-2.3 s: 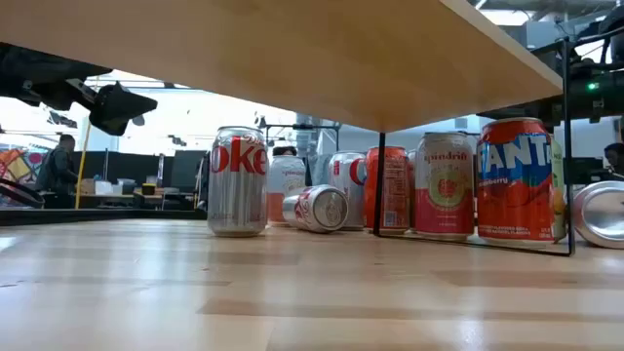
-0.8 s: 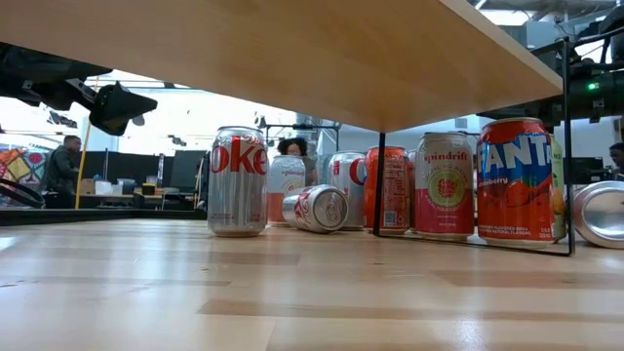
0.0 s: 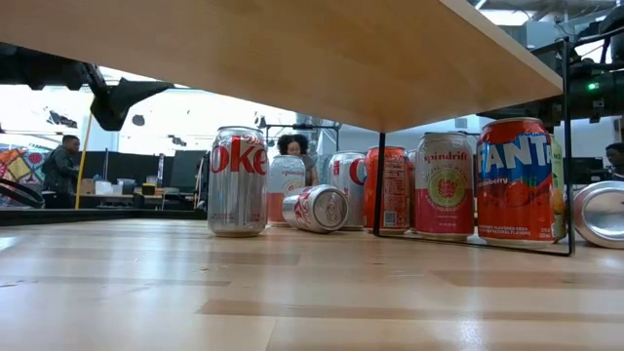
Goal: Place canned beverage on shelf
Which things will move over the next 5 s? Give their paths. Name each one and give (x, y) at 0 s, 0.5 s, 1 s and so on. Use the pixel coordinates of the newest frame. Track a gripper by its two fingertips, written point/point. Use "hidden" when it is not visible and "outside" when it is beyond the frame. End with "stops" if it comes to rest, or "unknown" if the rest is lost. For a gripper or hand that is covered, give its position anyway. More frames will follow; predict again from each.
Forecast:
left gripper: (175, 85)/(151, 47) (170, 98)/(156, 57) (166, 111)/(160, 67) (162, 122)/(164, 76) (160, 124)/(165, 80) (160, 125)/(166, 81) (159, 127)/(168, 83) (159, 131)/(169, 87) stops
right gripper: (430, 91)/(444, 100) (430, 91)/(442, 101) (431, 92)/(440, 101) (433, 90)/(440, 99) (442, 68)/(443, 80) (449, 58)/(441, 70) (446, 85)/(434, 90) (438, 114)/(429, 112) (431, 140)/(421, 137) (430, 153)/(418, 152) (425, 137)/(413, 137)

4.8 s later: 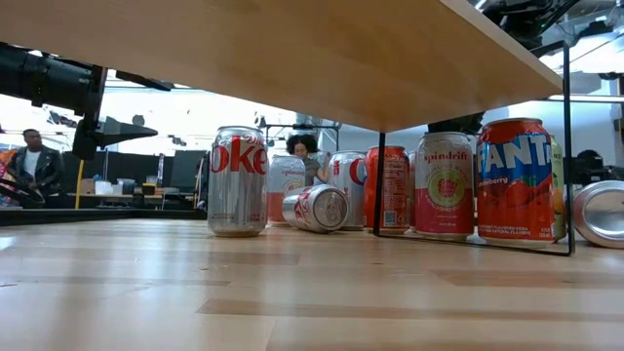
right gripper: (430, 157)/(418, 156) (417, 107)/(405, 109) (404, 57)/(392, 61) outside outside outside outside outside outside outside outside

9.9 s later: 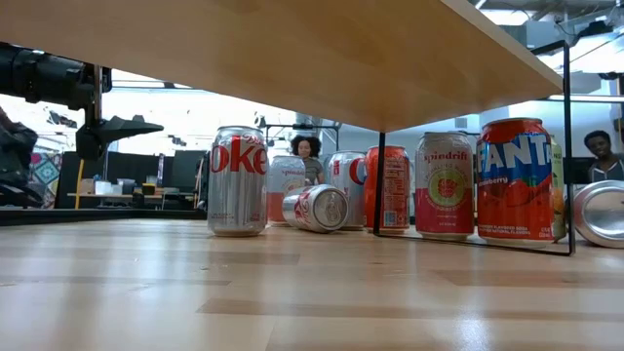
left gripper: (164, 128)/(165, 79) (164, 128)/(165, 79) (164, 126)/(165, 78) (164, 129)/(166, 80) (159, 133)/(167, 87) (155, 137)/(168, 93) (152, 138)/(167, 94) stops
right gripper: outside outside outside outside outside outside (449, 122)/(417, 109) (453, 122)/(419, 127) (454, 121)/(418, 135) (454, 128)/(417, 137) (454, 139)/(418, 142)

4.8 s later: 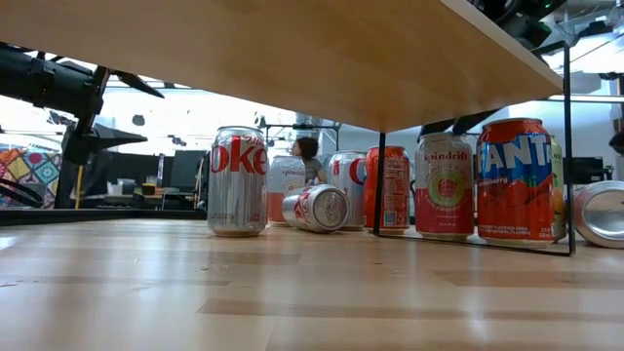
pink and white Spindrift can: (445, 187) (444, 187) (441, 187) (436, 151) (432, 123) hidden hidden hidden hidden hidden hidden
right gripper: (454, 134)/(417, 140) (454, 147)/(418, 145) (448, 144)/(421, 146) (446, 109)/(420, 111) (446, 81)/(419, 83) outside outside outside outside outside outside

